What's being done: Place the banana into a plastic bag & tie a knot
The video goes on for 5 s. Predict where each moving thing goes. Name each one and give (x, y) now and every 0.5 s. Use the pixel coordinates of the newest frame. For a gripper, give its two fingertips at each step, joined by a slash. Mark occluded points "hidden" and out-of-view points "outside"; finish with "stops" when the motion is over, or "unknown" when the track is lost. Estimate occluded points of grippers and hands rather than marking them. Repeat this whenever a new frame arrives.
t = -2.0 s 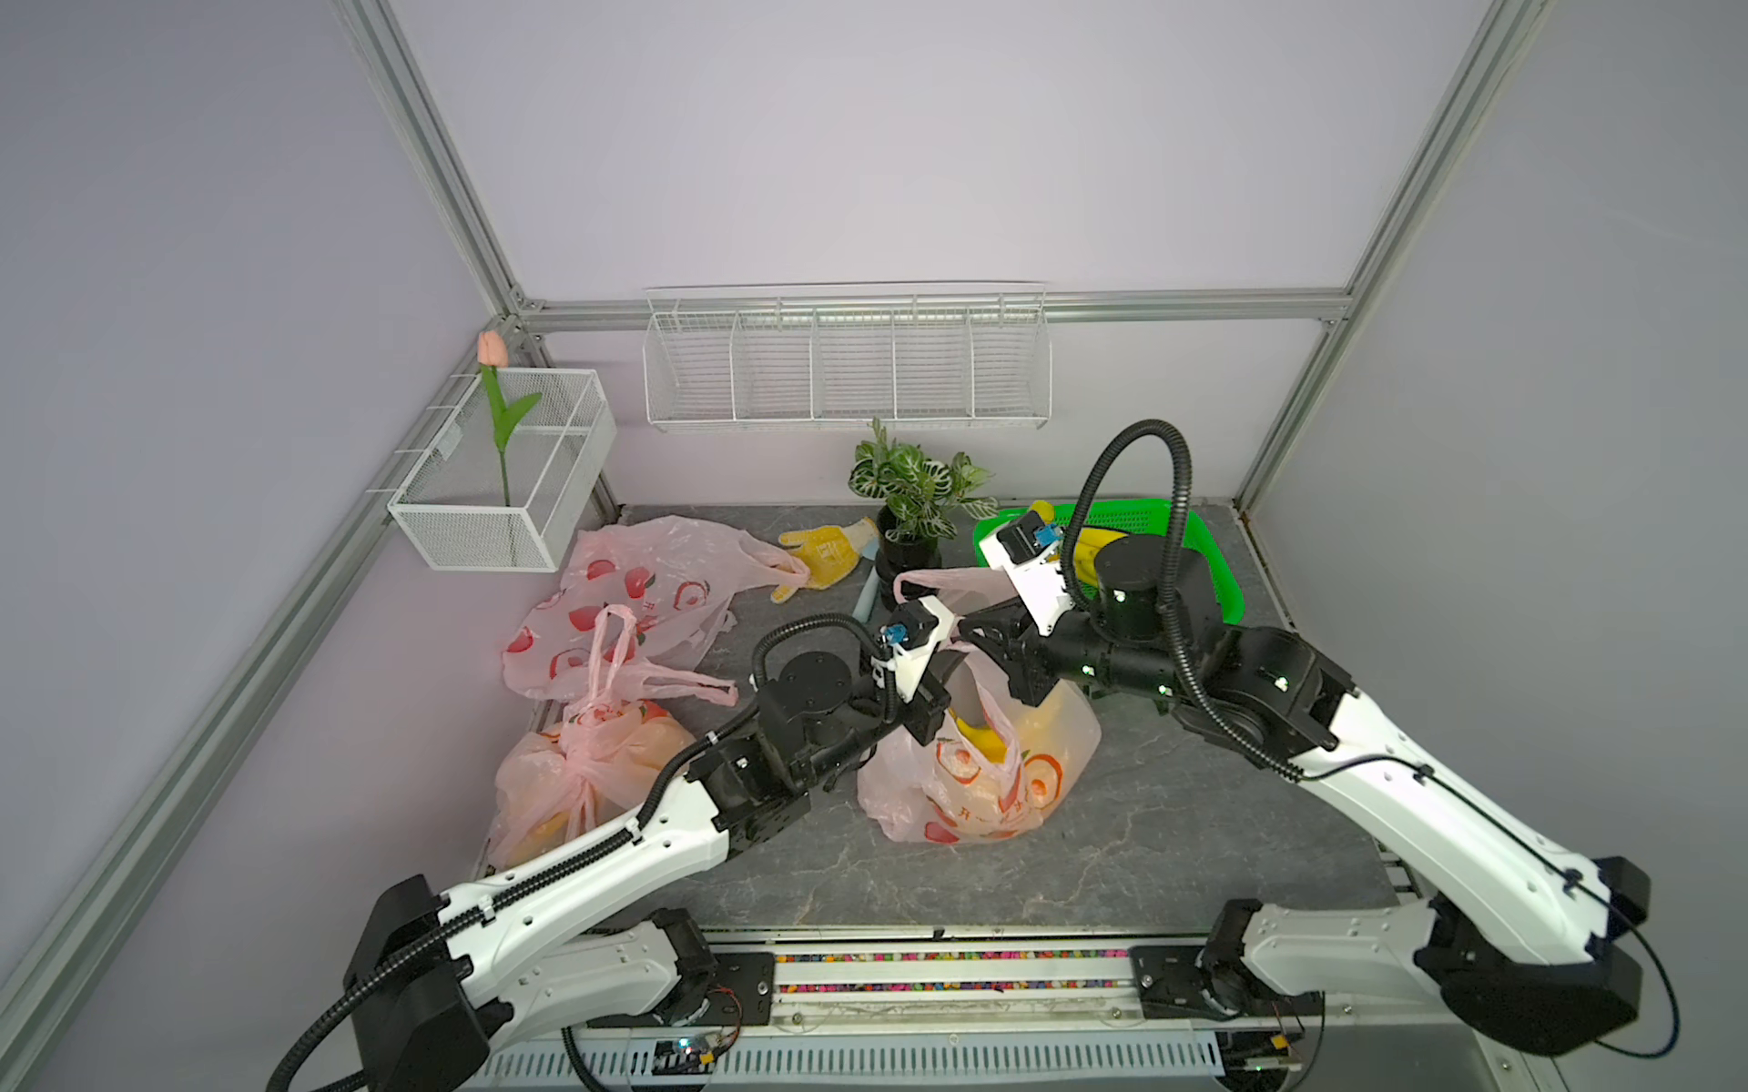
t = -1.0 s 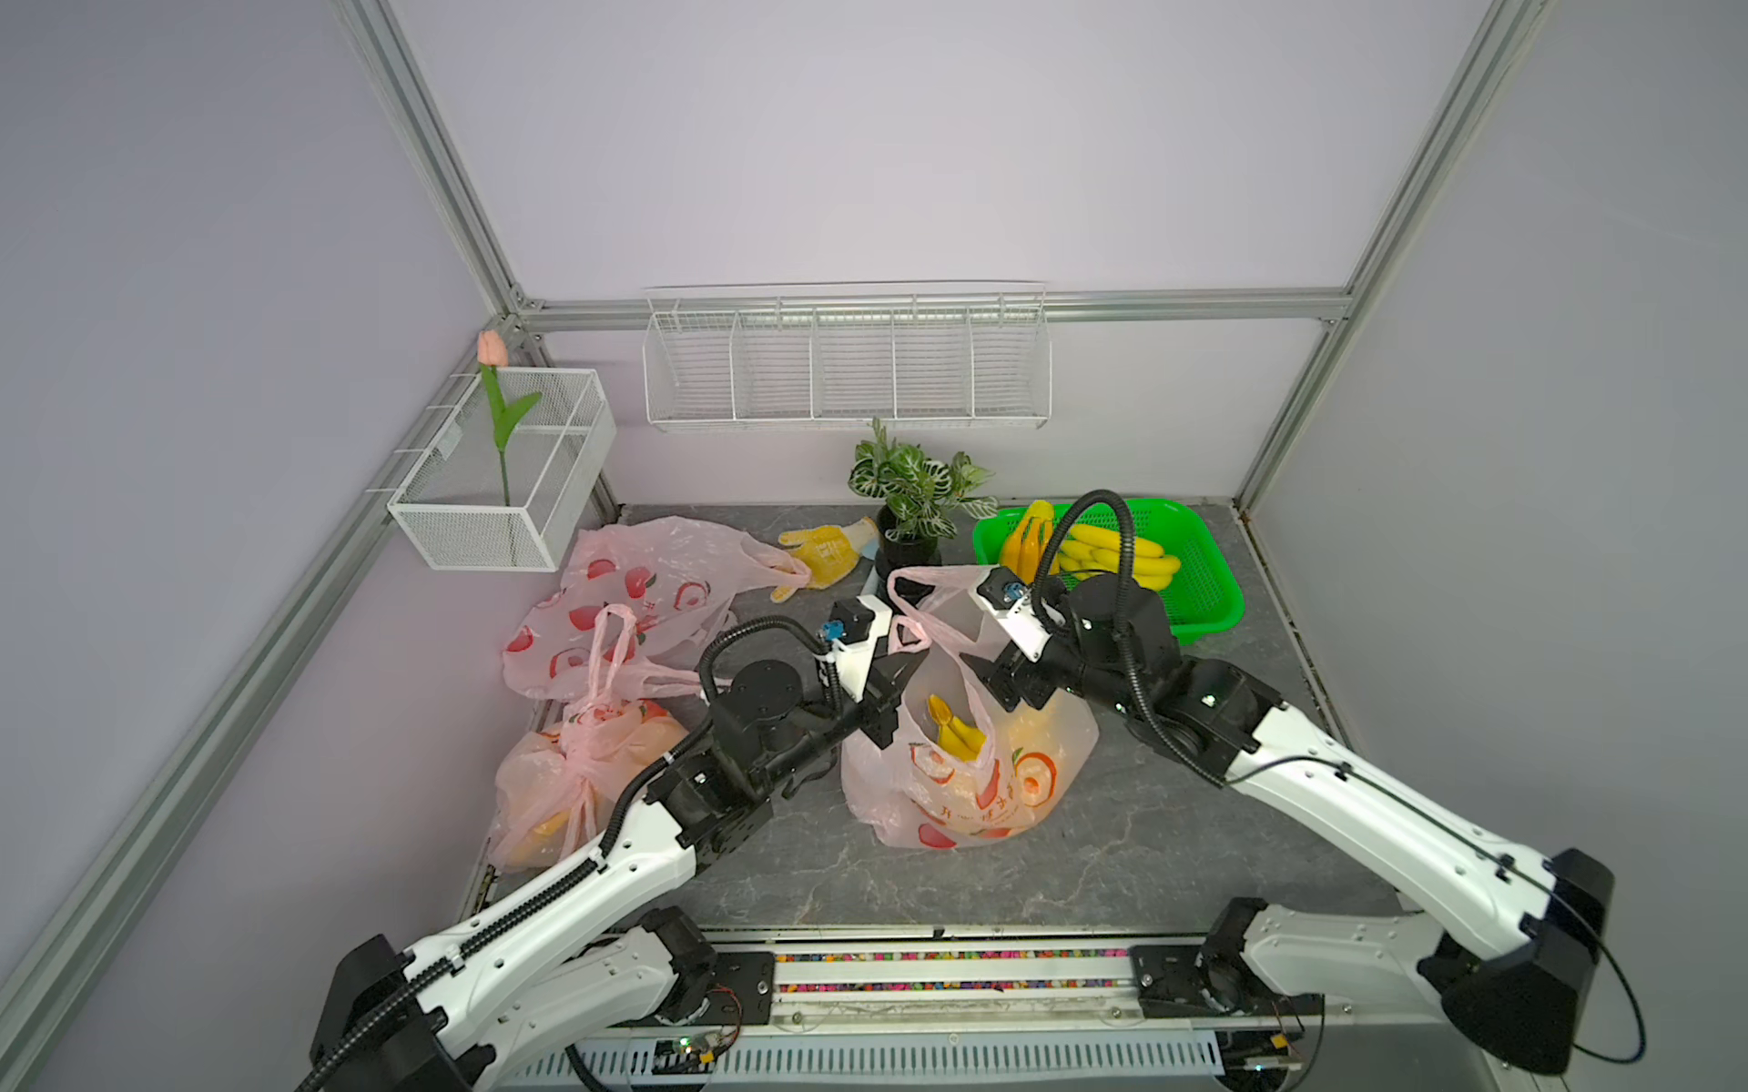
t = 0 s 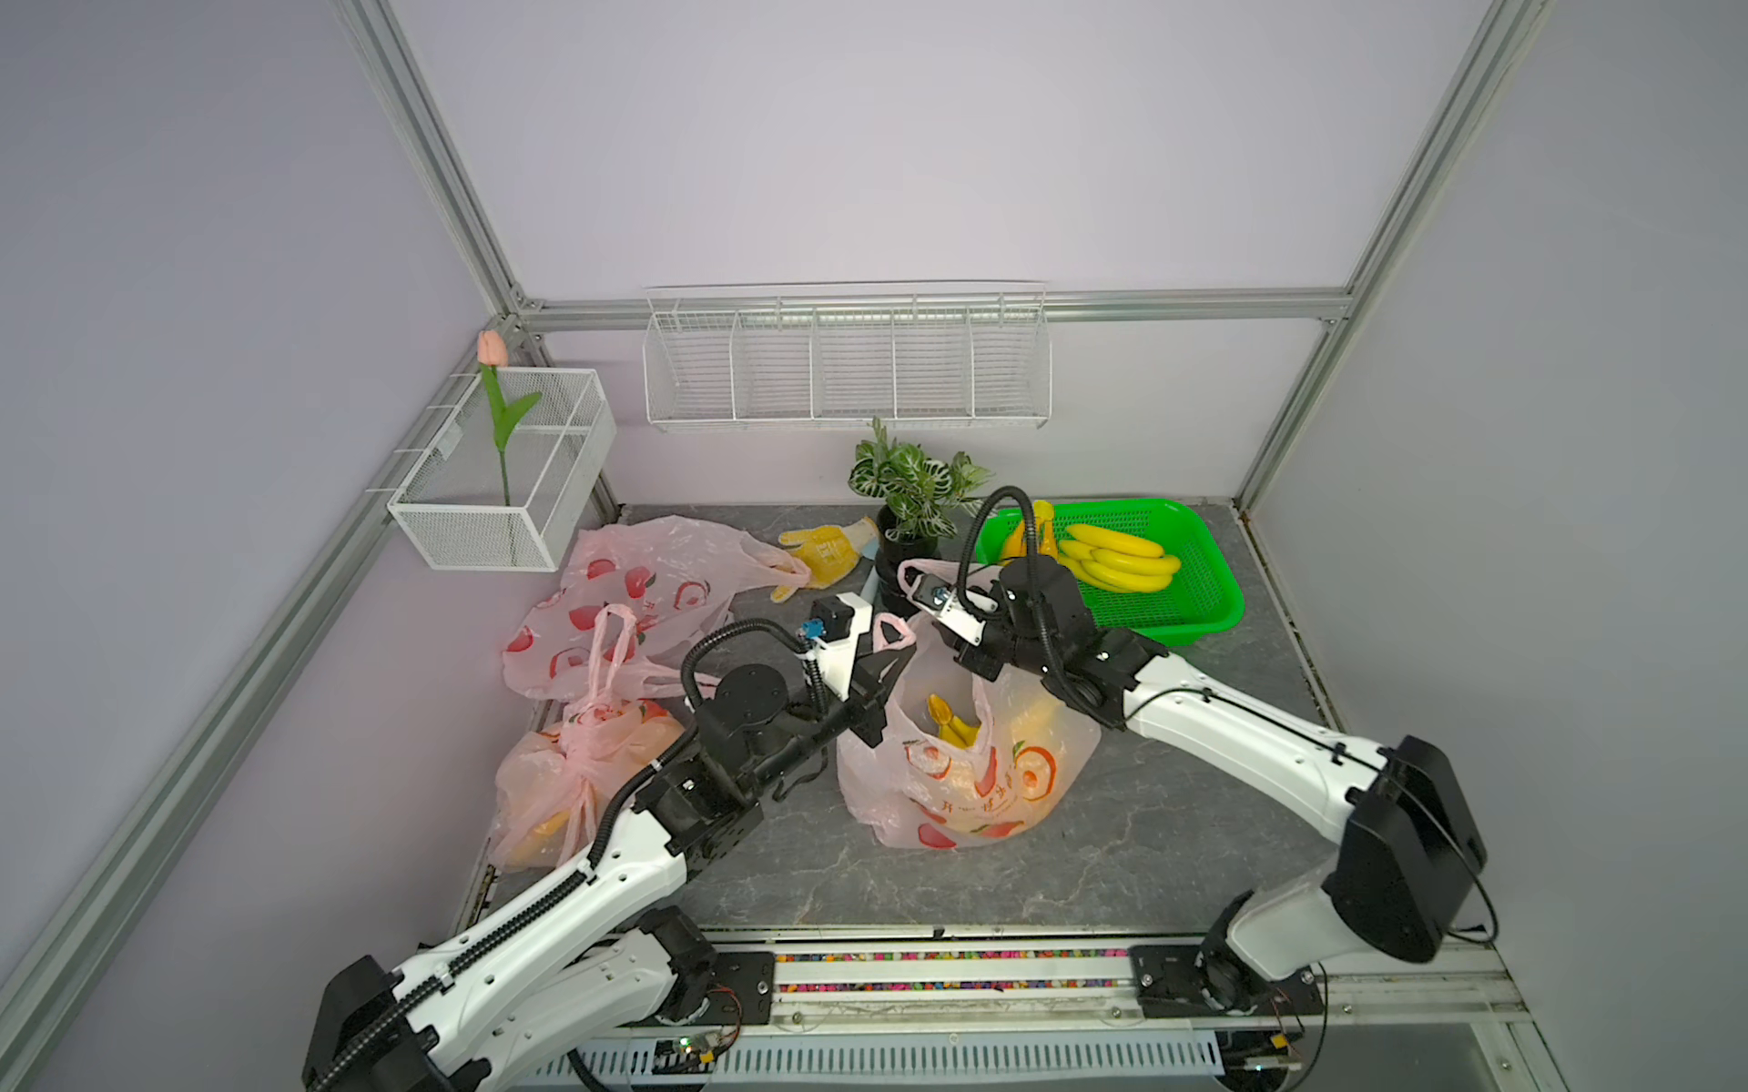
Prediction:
robot's left gripper: (910, 643)/(910, 643) (889, 599)/(889, 599) (934, 614)/(934, 614) (949, 649)/(958, 658) (943, 661)/(957, 684) (942, 676)/(955, 704) (950, 686)/(957, 701) (948, 683)/(948, 683) (961, 702)/(961, 702) (964, 711)/(964, 711) (951, 681)/(961, 704)
robot's right gripper: (934, 618)/(946, 597) (969, 631)/(977, 621) (969, 668)/(970, 665) (961, 678)/(962, 676) (959, 684)/(960, 681) (953, 692)/(954, 690) (954, 694)/(955, 690) (960, 715)/(969, 691) (958, 653)/(977, 624) (945, 670)/(956, 654) (951, 659)/(952, 657)

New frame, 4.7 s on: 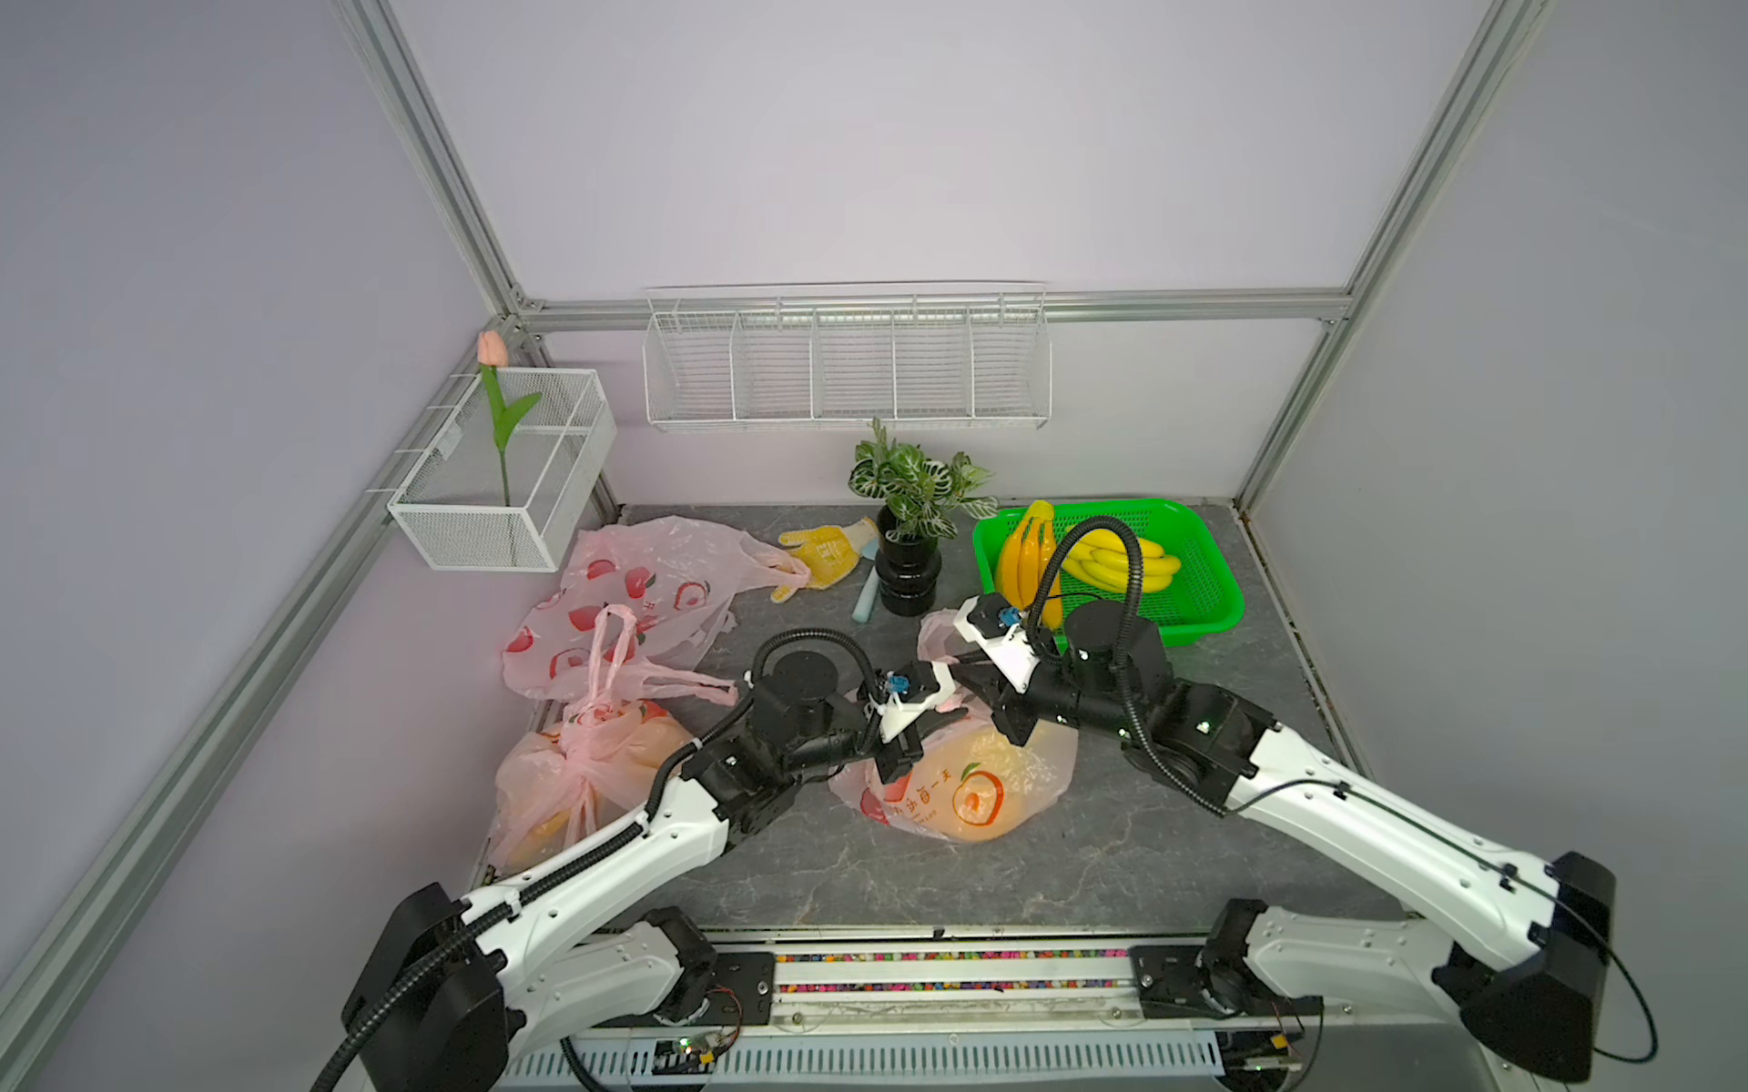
robot's left gripper: (963, 709)/(964, 710) (947, 672)/(961, 698) (935, 656)/(949, 676) (919, 643)/(938, 664) (912, 636)/(929, 652) (908, 632)/(941, 666) (913, 633)/(930, 649) (919, 637)/(919, 637) (915, 632)/(922, 637) (892, 618)/(895, 619) (904, 618)/(905, 618)
robot's right gripper: (947, 666)/(953, 659) (953, 656)/(954, 655) (959, 646)/(961, 644) (958, 648)/(960, 647) (966, 646)/(968, 644) (957, 652)/(959, 651) (958, 653)/(960, 652) (976, 639)/(978, 638) (988, 627)/(990, 625) (993, 637)/(995, 636) (937, 692)/(939, 690)

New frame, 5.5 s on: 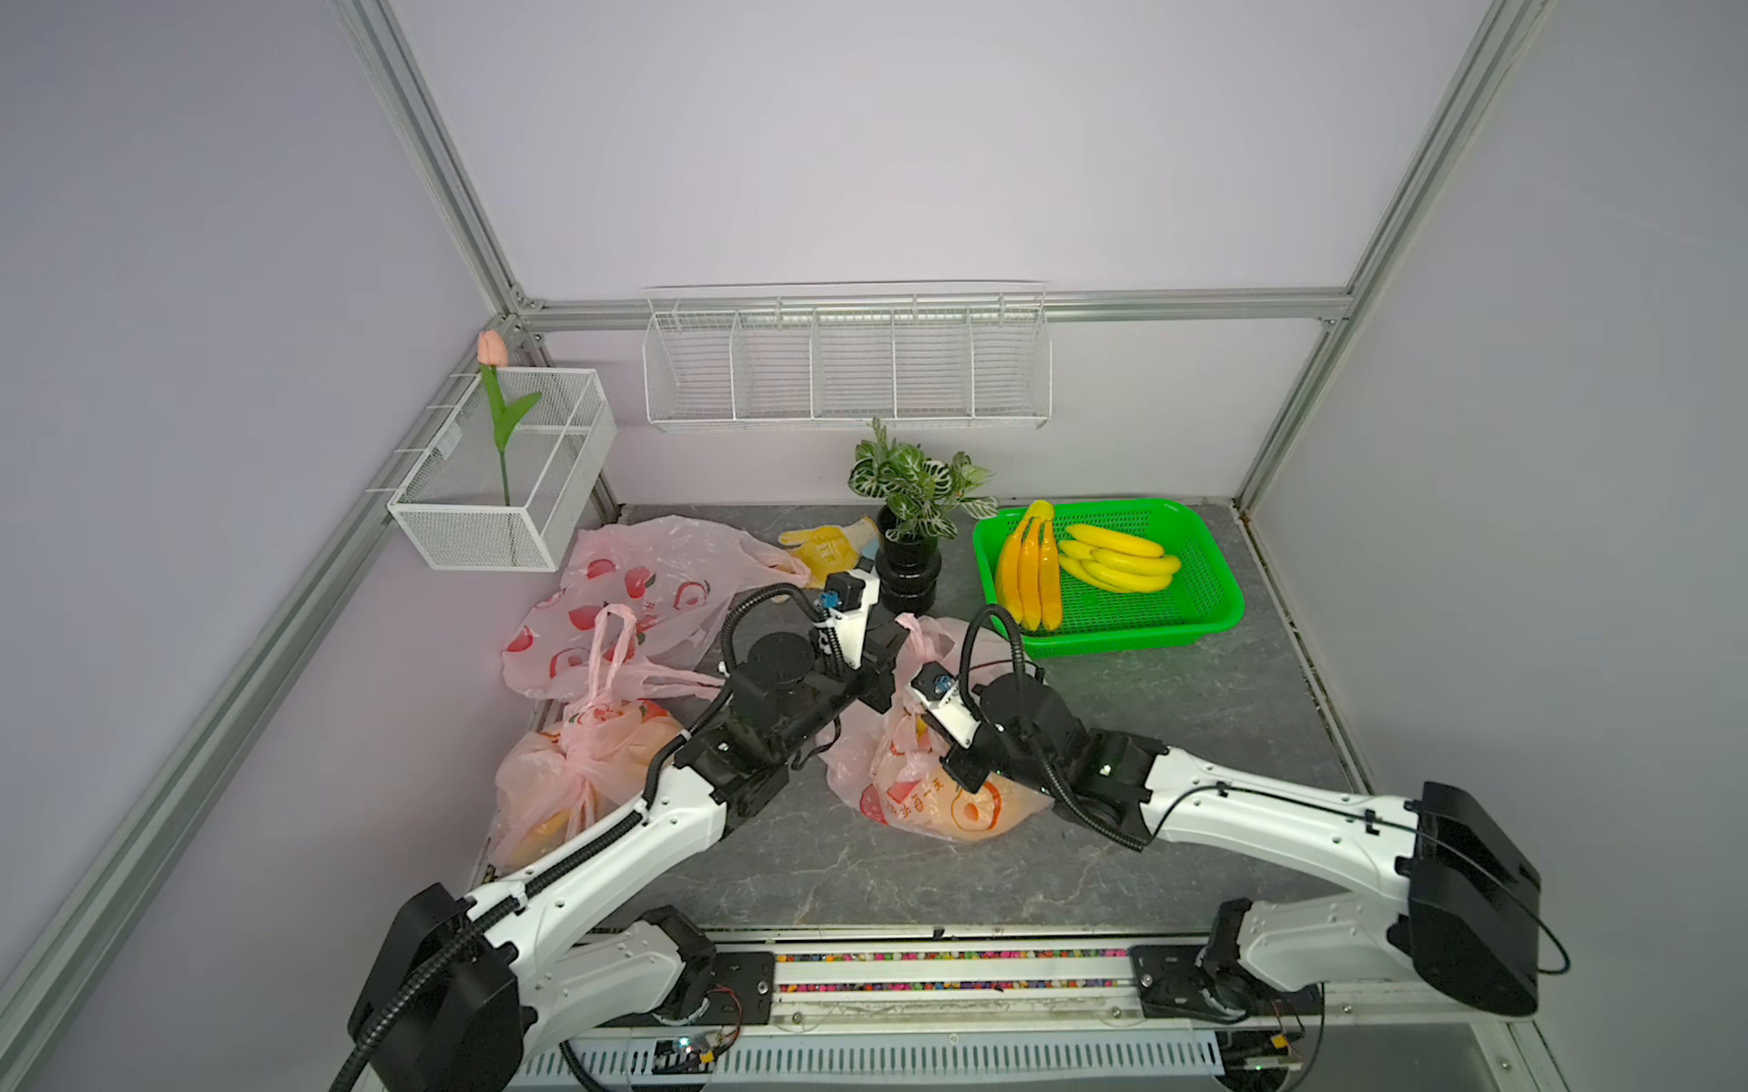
robot's left gripper: (909, 621)/(909, 621) (866, 629)/(925, 664) (910, 653)/(933, 670) (926, 664)/(926, 664) (935, 689)/(935, 689) (942, 701)/(942, 701) (892, 670)/(921, 710) (899, 663)/(927, 695) (930, 694)/(930, 694) (973, 727)/(973, 727) (1005, 706)/(1005, 706)
robot's right gripper: (919, 712)/(921, 710) (927, 703)/(928, 702) (926, 707)/(927, 705) (944, 706)/(966, 676) (927, 726)/(952, 675) (922, 702)/(931, 683) (945, 679)/(947, 678) (948, 682)/(949, 680) (974, 662)/(976, 661) (965, 660)/(966, 658) (969, 641)/(971, 640)

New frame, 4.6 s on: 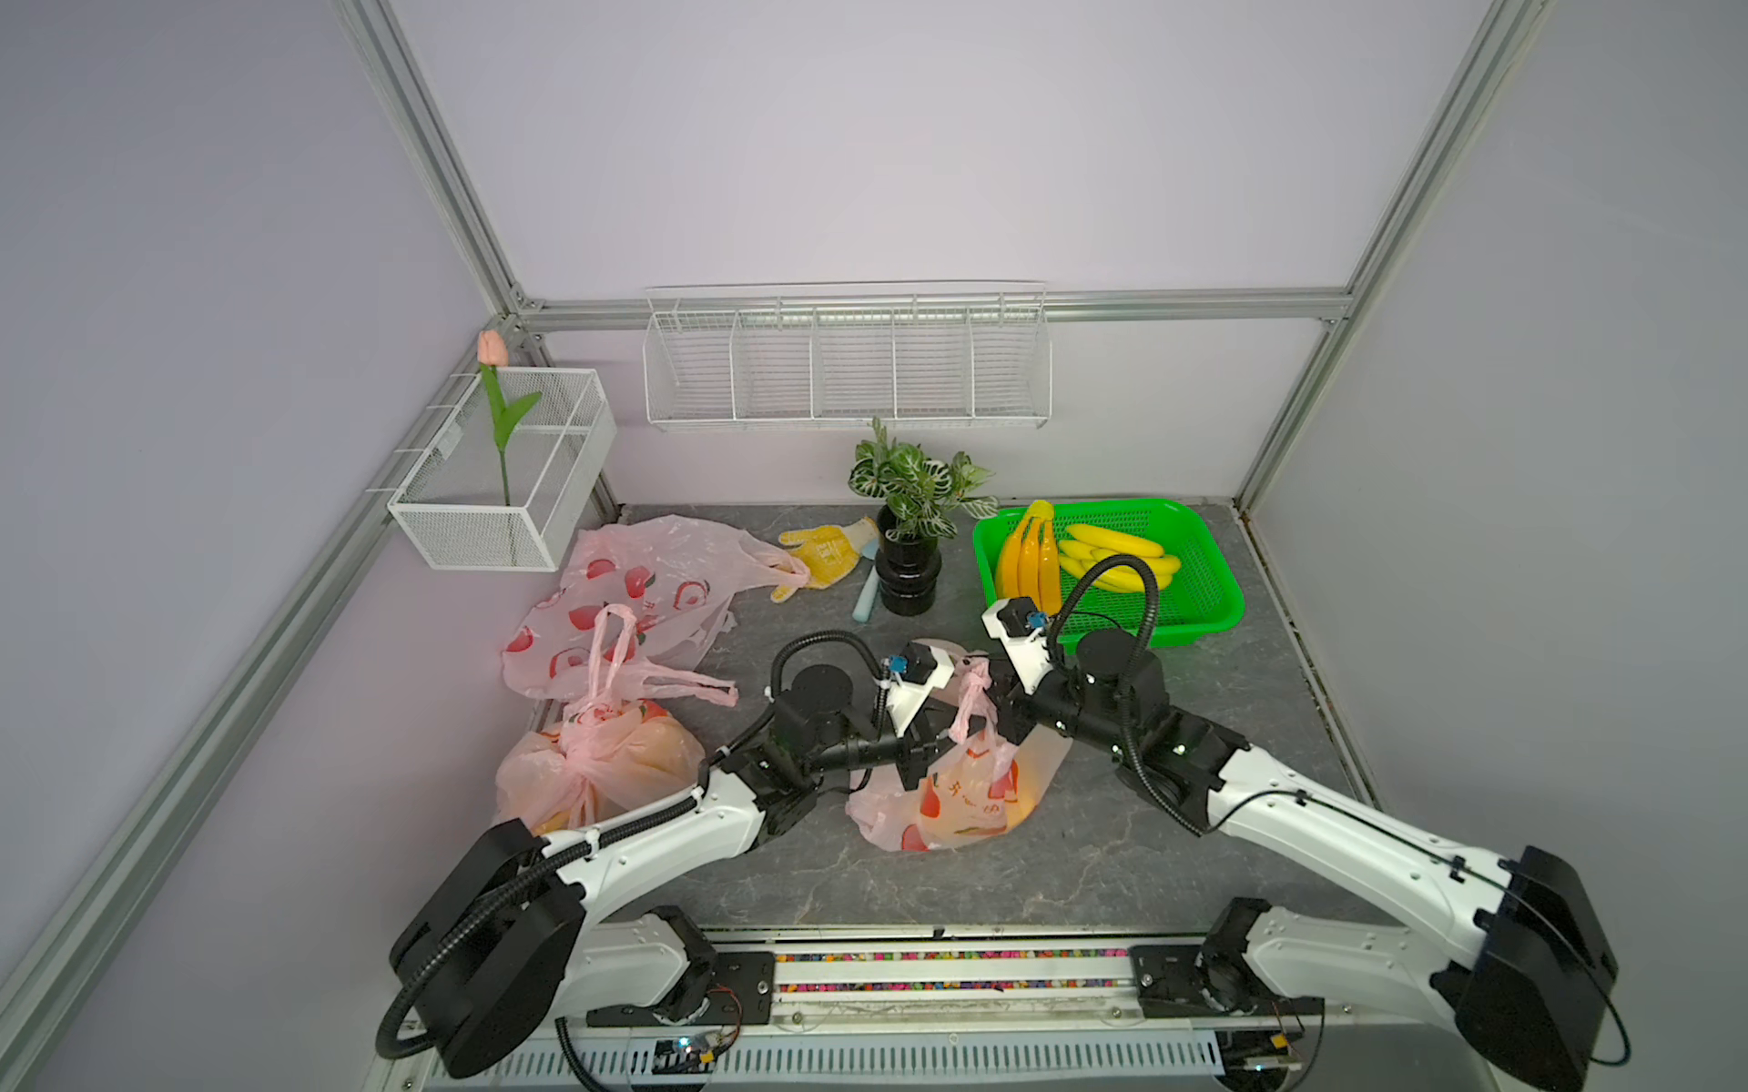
robot's left gripper: (983, 724)/(983, 724) (1004, 705)/(1004, 705) (1006, 715)/(1012, 724) (896, 686)/(920, 706) (941, 664)/(957, 679) (999, 703)/(1009, 716) (935, 667)/(953, 682) (944, 674)/(959, 692) (965, 673)/(977, 692) (977, 675)/(985, 689) (951, 671)/(966, 694)

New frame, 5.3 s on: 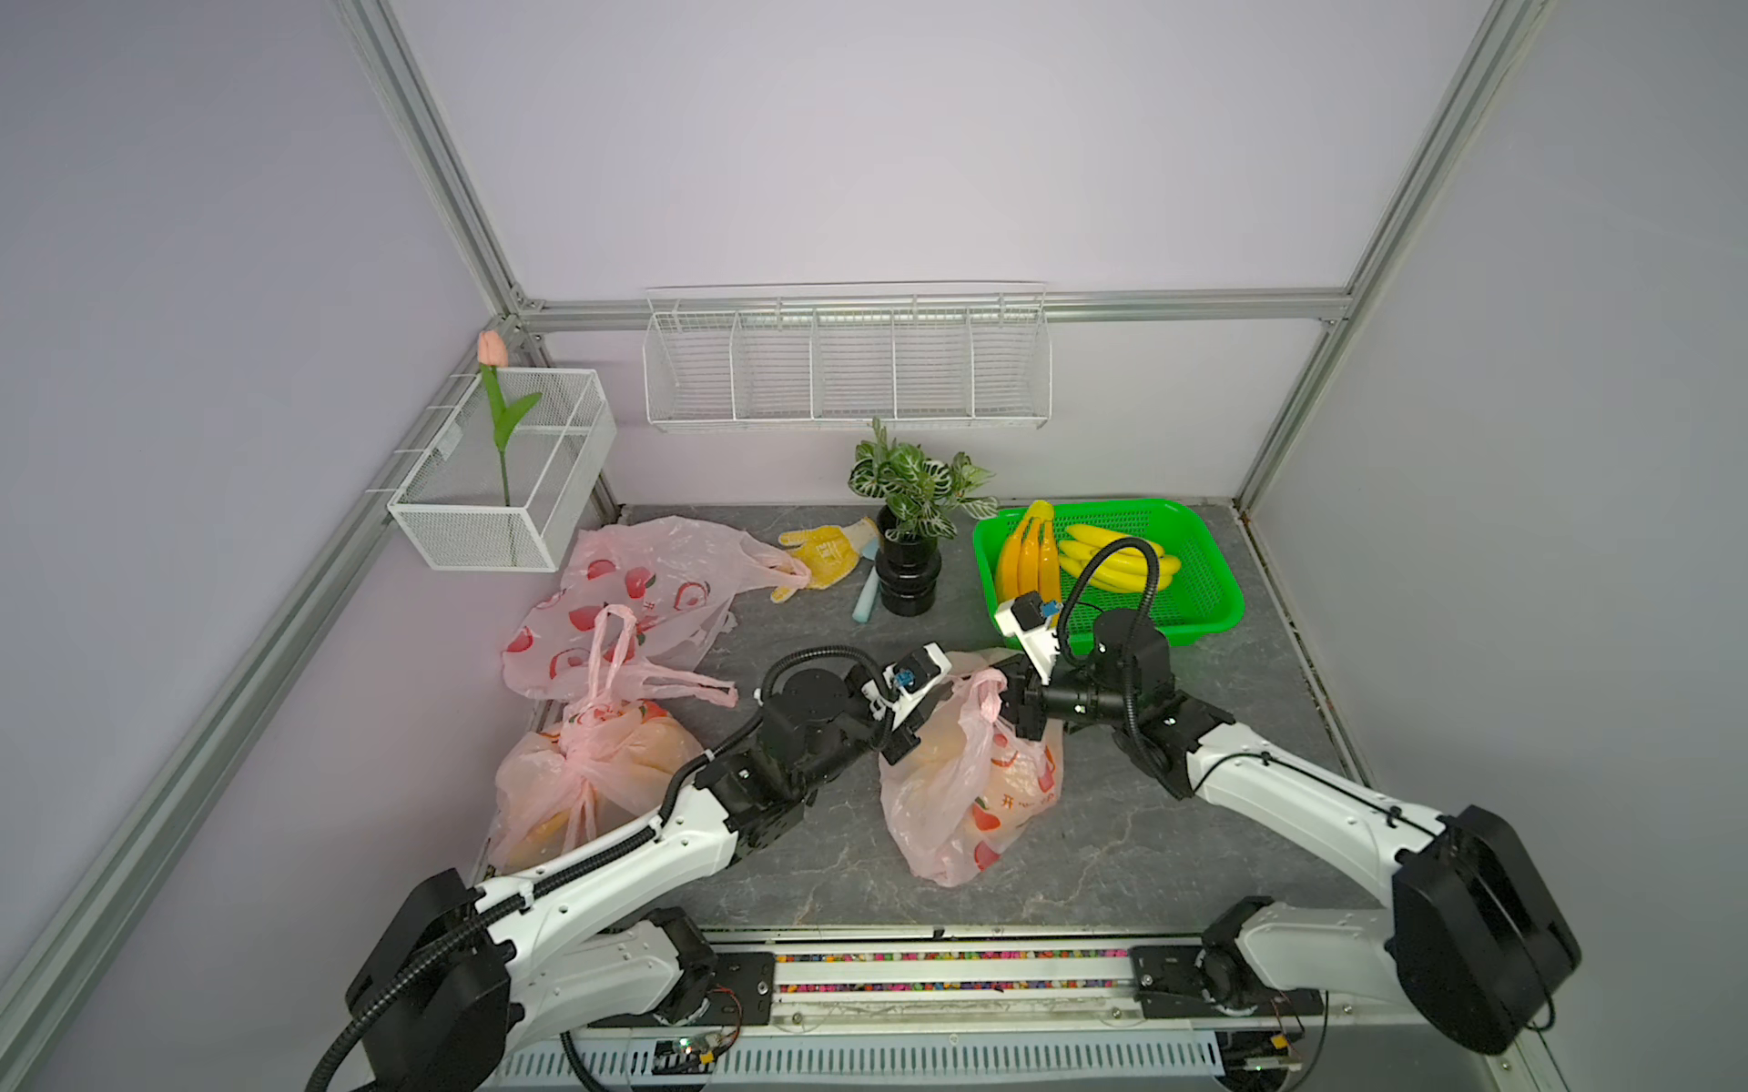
robot's left gripper: (936, 665)/(949, 684) (944, 685)/(957, 707) (951, 679)/(962, 699) (961, 685)/(962, 687) (958, 680)/(958, 680) (940, 663)/(940, 663) (951, 666)/(951, 666) (950, 669)/(950, 669) (929, 670)/(929, 670) (905, 666)/(905, 666) (842, 679)/(842, 679)
robot's right gripper: (957, 681)/(957, 680) (956, 681)/(957, 679) (951, 685)/(952, 682) (950, 687)/(951, 684) (965, 683)/(979, 663) (970, 719)/(1009, 670) (953, 704)/(999, 667) (997, 668)/(1003, 665) (1028, 661)/(1030, 661) (1039, 663)/(1041, 663) (1037, 684)/(1039, 684)

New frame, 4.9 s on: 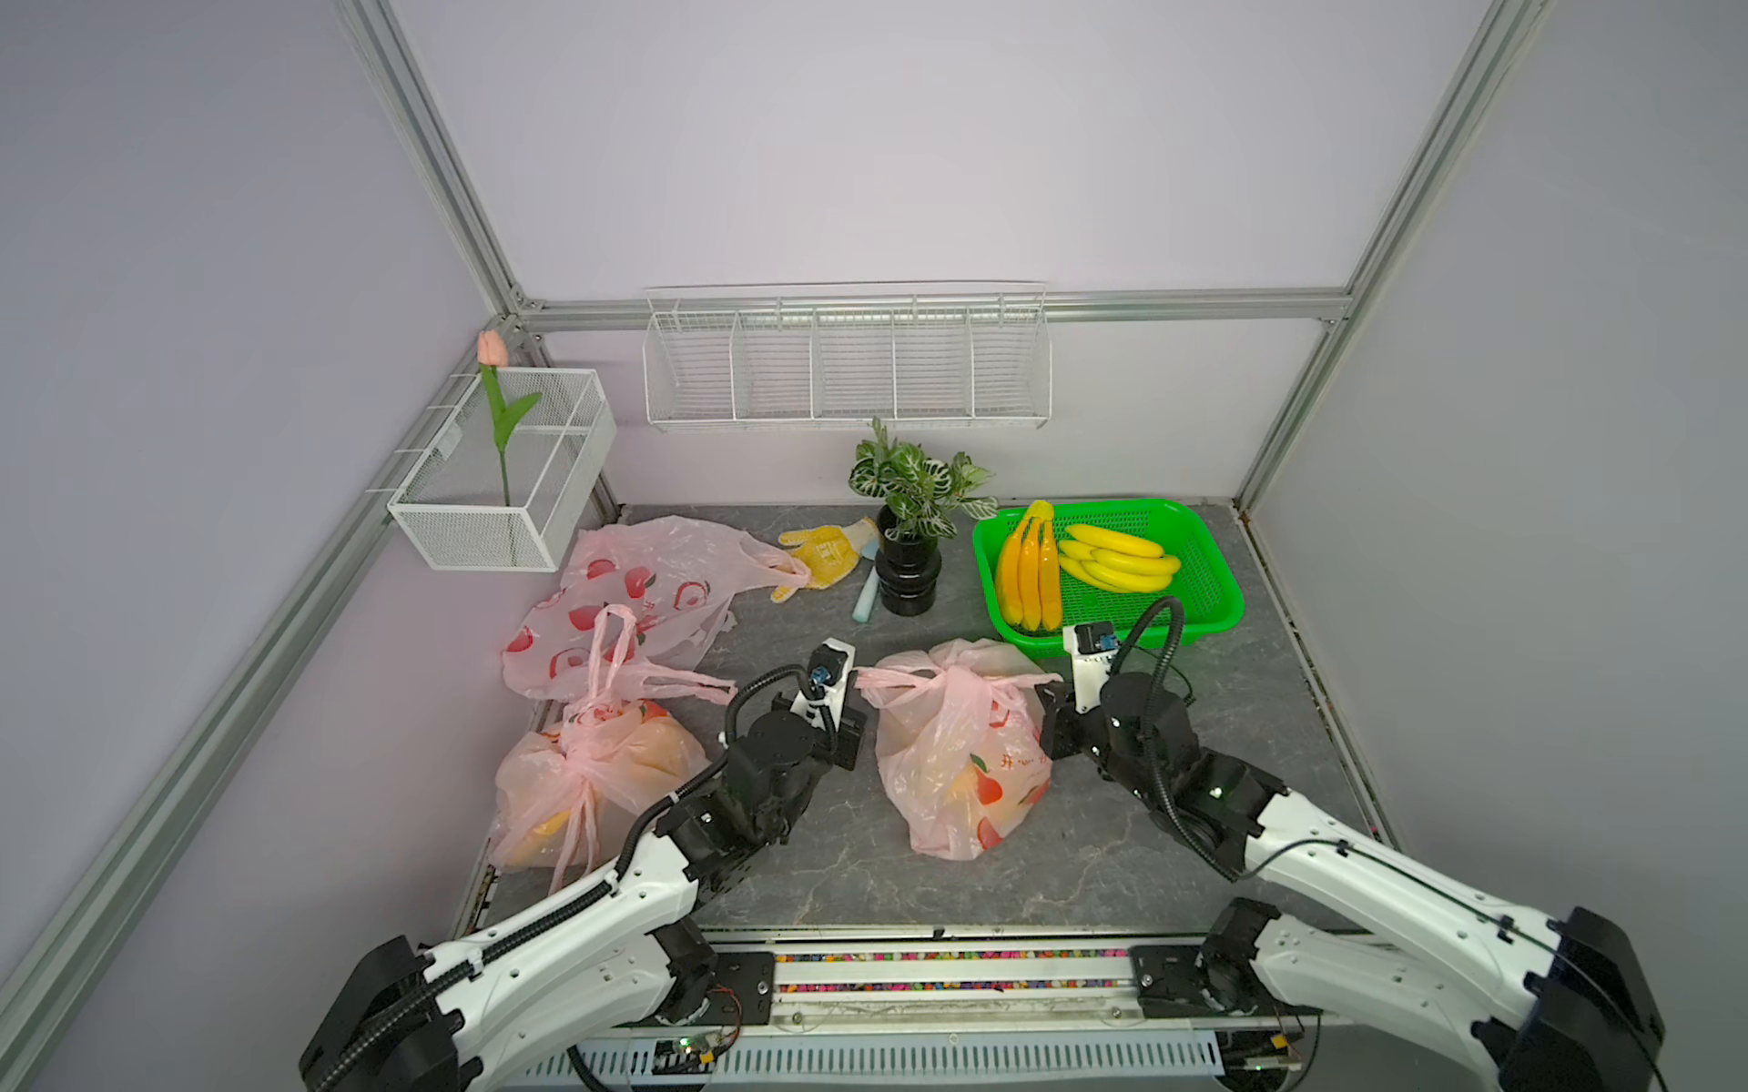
pink plastic bag with bananas: (959, 745) (949, 742) (939, 738) (902, 730) (822, 718) (806, 715) stops
empty pink plastic bag: (636, 598) (636, 598) (636, 598) (636, 598) (636, 598) (636, 598) (636, 598) (636, 598) (636, 594) (633, 573) (631, 551)
robot's left gripper: (850, 672)/(850, 673) (816, 689)/(816, 689) (798, 684)/(798, 684) (762, 630)/(762, 630) (663, 646)/(671, 640) (648, 598)/(697, 571) (675, 594)/(729, 577) (682, 610)/(734, 602) (694, 621)/(731, 617) (698, 626)/(698, 626) (676, 554)/(676, 554)
robot's right gripper: (1037, 680)/(1038, 679) (1064, 694)/(1066, 694) (1065, 694)/(1066, 693) (1022, 672)/(1024, 672) (918, 677)/(919, 676) (884, 710)/(928, 693) (961, 697)/(1012, 680) (1000, 704)/(1052, 691) stops

